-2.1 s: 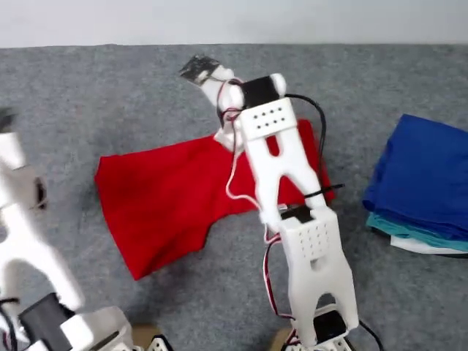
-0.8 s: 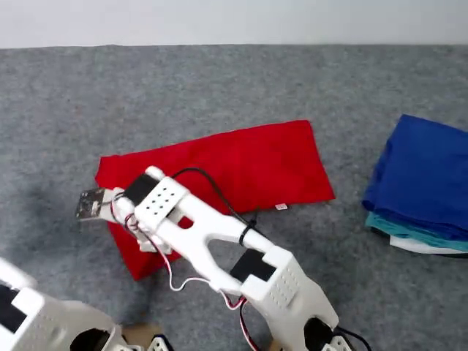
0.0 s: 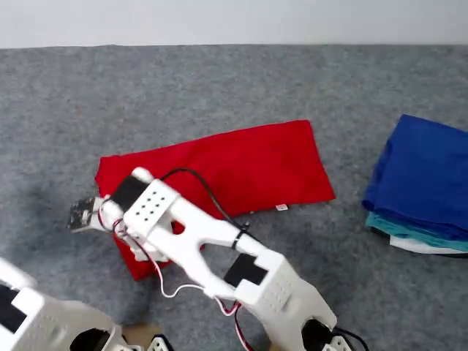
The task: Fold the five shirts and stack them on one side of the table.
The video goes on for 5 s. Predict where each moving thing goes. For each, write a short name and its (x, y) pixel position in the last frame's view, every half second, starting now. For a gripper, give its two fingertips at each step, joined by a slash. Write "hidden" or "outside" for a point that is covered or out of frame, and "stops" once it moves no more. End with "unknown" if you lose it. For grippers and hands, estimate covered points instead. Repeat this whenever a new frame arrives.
right gripper: (151, 249)/(152, 238) (160, 233)/(161, 223) (168, 218)/(169, 209) (165, 225)/(167, 210) (157, 243)/(159, 222) (159, 243)/(160, 230) (164, 234)/(164, 225) (172, 210)/(174, 202) (177, 196)/(180, 187) (179, 189)/(183, 176) (174, 199)/(178, 181)

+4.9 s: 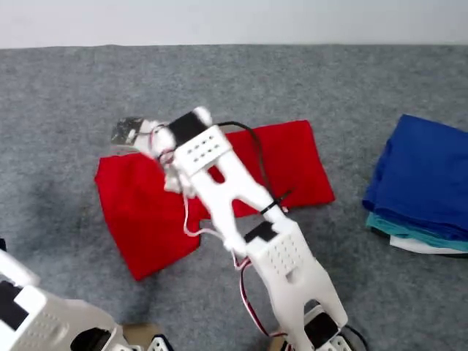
red shirt: (206, 188) (206, 188) (206, 189) (208, 188) (212, 185) (216, 182) (209, 187) (209, 187) (210, 186) (216, 182) (218, 180)
right gripper: (181, 184)/(186, 167) (157, 244)/(158, 223) (150, 260)/(149, 247) (151, 241)/(152, 234) (159, 210)/(161, 205) (171, 182)/(175, 175) (166, 195)/(172, 179) (148, 245)/(151, 225) (140, 255)/(141, 239) (143, 216)/(145, 208) (149, 189)/(152, 183)

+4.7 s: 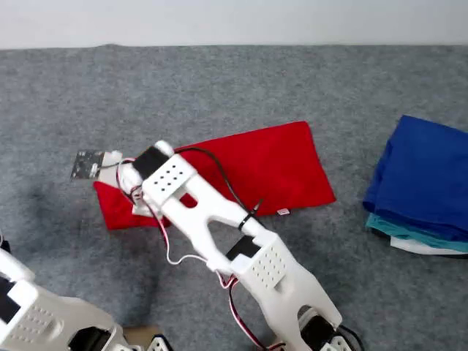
left gripper: outside outside outside outside (7, 245)/(2, 243) (9, 244)/(4, 241) (20, 233)/(13, 229) (35, 214)/(28, 209) (27, 221)/(19, 217) (16, 233)/(10, 229) (7, 243)/(1, 238)
right gripper: (145, 201)/(147, 195) (151, 181)/(155, 175) (154, 174)/(159, 167) (151, 186)/(156, 178) (148, 199)/(153, 189) (137, 168)/(141, 160) (160, 182)/(164, 174) (205, 182)/(211, 176) (240, 150)/(250, 143) (272, 147)/(287, 143) (295, 153)/(315, 151)

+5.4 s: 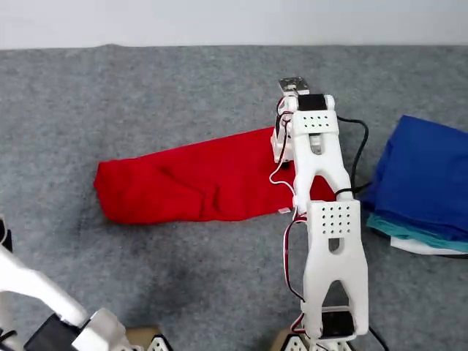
red shirt: (219, 180) (231, 176) (243, 173) (222, 175) (198, 179) (186, 181) (186, 182) (186, 186) (186, 186) (184, 188) (181, 191)
right gripper: (287, 162)/(306, 159) (299, 149)/(312, 147) (310, 137)/(318, 134) (251, 150)/(256, 146) (186, 168)/(190, 163) (148, 178)/(152, 173) (150, 175)/(160, 162) (176, 183)/(185, 170) (155, 193)/(163, 180) (143, 204)/(149, 193) (132, 218)/(137, 210)

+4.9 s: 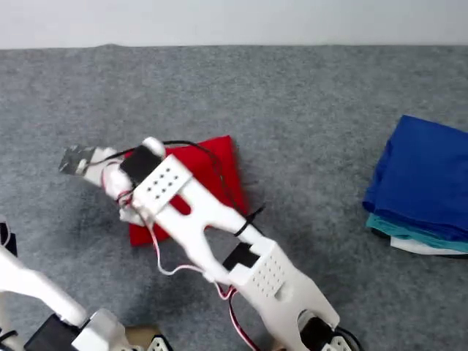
left gripper: (12, 246)/(5, 241) (12, 246)/(5, 241) (14, 245)/(7, 240) (18, 243)/(10, 238) (38, 228)/(30, 223) (107, 210)/(99, 204) (141, 208)/(134, 201) (137, 211)/(131, 204) (125, 216)/(121, 209) (87, 226)/(81, 221) (48, 236)/(42, 233)
right gripper: (133, 213)/(138, 204) (137, 210)/(142, 200) (173, 181)/(185, 169) (218, 197)/(231, 185) (222, 185)/(234, 174) (276, 147)/(289, 141) (330, 143)/(343, 139) (358, 156)/(371, 154) (369, 169)/(383, 167) (314, 179)/(330, 175) (258, 189)/(278, 182)

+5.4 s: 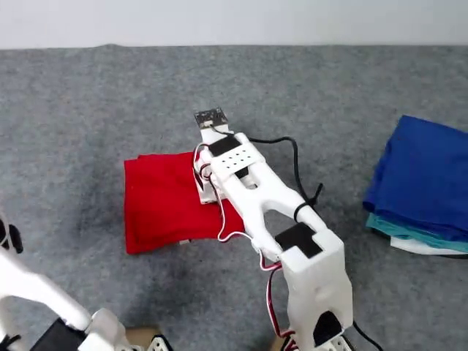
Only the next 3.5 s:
red shirt: (184, 198) (186, 197) (229, 179) (261, 162) (264, 159) (264, 159) (264, 157) (265, 155)
left gripper: (18, 244)/(10, 243) (23, 248)/(16, 247) stops
right gripper: (214, 197)/(235, 189) (219, 193)/(230, 188) (265, 164)/(271, 160) (292, 137)/(299, 128) (285, 128)/(301, 124) (272, 129)/(296, 136) (268, 135)/(287, 145) (270, 145)/(278, 150)

